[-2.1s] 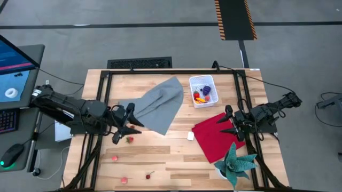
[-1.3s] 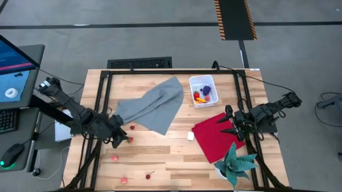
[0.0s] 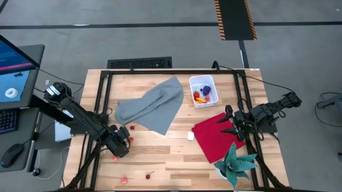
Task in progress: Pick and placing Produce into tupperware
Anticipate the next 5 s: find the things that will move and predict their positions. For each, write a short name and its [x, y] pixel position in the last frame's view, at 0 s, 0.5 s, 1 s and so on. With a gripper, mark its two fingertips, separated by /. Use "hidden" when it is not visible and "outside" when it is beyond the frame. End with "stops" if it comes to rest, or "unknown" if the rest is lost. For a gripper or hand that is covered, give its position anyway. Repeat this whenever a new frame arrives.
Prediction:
red strawberry: [130, 140] [130, 140] [136, 141] [151, 138] [166, 133] [181, 128] [195, 123] [195, 90] [196, 84] [201, 91] [202, 94]
robot's left gripper: [124, 142]/[126, 145] [126, 141]/[127, 144] [131, 144]/[131, 144] [150, 142]/[150, 142] [162, 134]/[162, 134] [183, 138]/[183, 138] [192, 125]/[192, 125] [191, 90]/[191, 90] [196, 89]/[196, 89] [199, 92]/[200, 93] [191, 95]/[193, 99]

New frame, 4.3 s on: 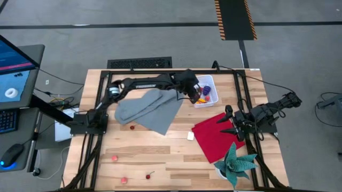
red strawberry: [201, 90] [202, 93] [202, 96] stops
robot's left gripper: [197, 93]/[197, 93] [197, 90]/[199, 94] [186, 109]/[187, 112] [197, 131]/[196, 136] [169, 123]/[169, 128] [145, 119]/[146, 124] [135, 120]/[137, 124] [134, 121]/[136, 125] [135, 122]/[137, 125] [136, 123]/[137, 126] [138, 125]/[138, 125]

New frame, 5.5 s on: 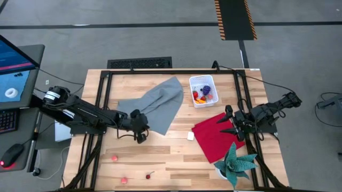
small dark red berry: hidden hidden [161, 118] [160, 108] [156, 92] [153, 75] [164, 69] [180, 68] hidden hidden hidden
robot's left gripper: [150, 127]/[150, 127] [162, 126]/[162, 126] [166, 115]/[166, 115] [164, 105]/[164, 105] [160, 87]/[160, 87] [154, 72]/[154, 72] [168, 61]/[168, 61] [186, 68]/[186, 68] [194, 74]/[194, 74] [200, 82]/[200, 82] [201, 83]/[201, 83]

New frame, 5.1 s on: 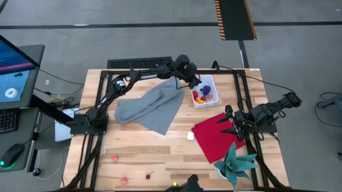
robot's left gripper: [201, 83]/[201, 83] [201, 83]/[201, 83] [201, 83]/[201, 84] [205, 74]/[205, 75] [195, 71]/[196, 73] [176, 98]/[176, 102] [164, 133]/[164, 137] [155, 153]/[155, 157] [151, 164]/[151, 167] [150, 171]/[150, 175] [147, 178]/[148, 182]

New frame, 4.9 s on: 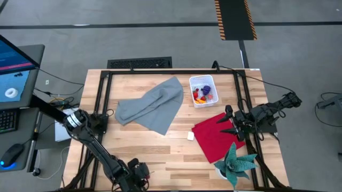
dark red cherry with stem: [149, 176] [150, 175] [158, 165] hidden hidden hidden hidden hidden hidden hidden hidden
robot's left gripper: [147, 178]/[148, 182] [148, 177]/[149, 182] [146, 175]/[147, 180] [152, 164]/[153, 169] [156, 160]/[157, 165] [159, 162]/[159, 167] [160, 160]/[160, 165] [156, 161]/[156, 166] [152, 159]/[152, 164] [141, 156]/[142, 161] [144, 155]/[141, 160]

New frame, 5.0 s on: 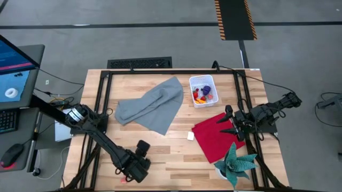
robot's left gripper: [144, 155]/[141, 160] [148, 159]/[143, 162] [149, 157]/[144, 159] [151, 162]/[146, 164] [151, 160]/[146, 162] [149, 159]/[148, 160] [159, 148]/[157, 149] [167, 148]/[166, 150] [171, 142]/[171, 144] [179, 131]/[179, 133] [188, 123]/[188, 125]
robot's right gripper: [219, 131]/[216, 123] [219, 131]/[216, 123] [219, 131]/[216, 123] [219, 131]/[216, 123] [219, 132]/[216, 123] [219, 131]/[216, 123] [219, 132]/[216, 123] [219, 131]/[216, 123] [220, 130]/[217, 121] [227, 127]/[221, 119] [217, 113]/[217, 106]

